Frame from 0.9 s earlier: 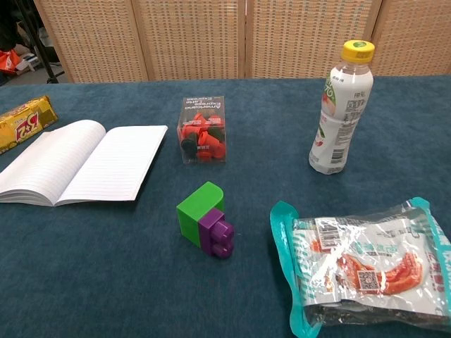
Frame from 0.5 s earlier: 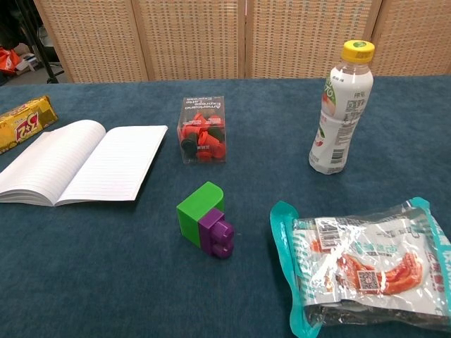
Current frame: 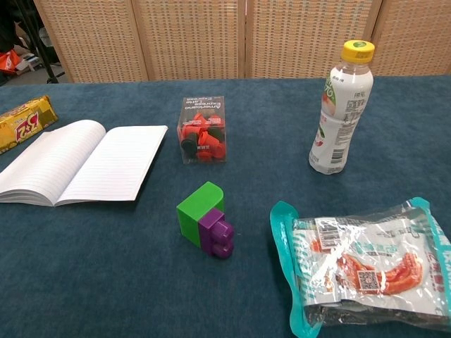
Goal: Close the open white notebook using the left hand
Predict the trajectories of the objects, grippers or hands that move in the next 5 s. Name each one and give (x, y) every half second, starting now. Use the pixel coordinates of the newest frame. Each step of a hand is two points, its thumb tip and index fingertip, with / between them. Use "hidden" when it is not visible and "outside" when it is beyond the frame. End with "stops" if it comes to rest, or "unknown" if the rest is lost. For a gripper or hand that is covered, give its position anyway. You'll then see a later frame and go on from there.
white lined notebook: (82, 164) (82, 164) (82, 164) (82, 164) (82, 164) (82, 164) (82, 164) (82, 164) (85, 153) (90, 141) (97, 134)
left robot hand: outside outside (0, 189)/(19, 116) (0, 194)/(30, 121) (4, 200)/(40, 127) (11, 203)/(46, 131) (15, 205)/(49, 133) (16, 205)/(50, 133) (23, 180)/(55, 117) (32, 156)/(61, 96) (43, 139)/(65, 71)

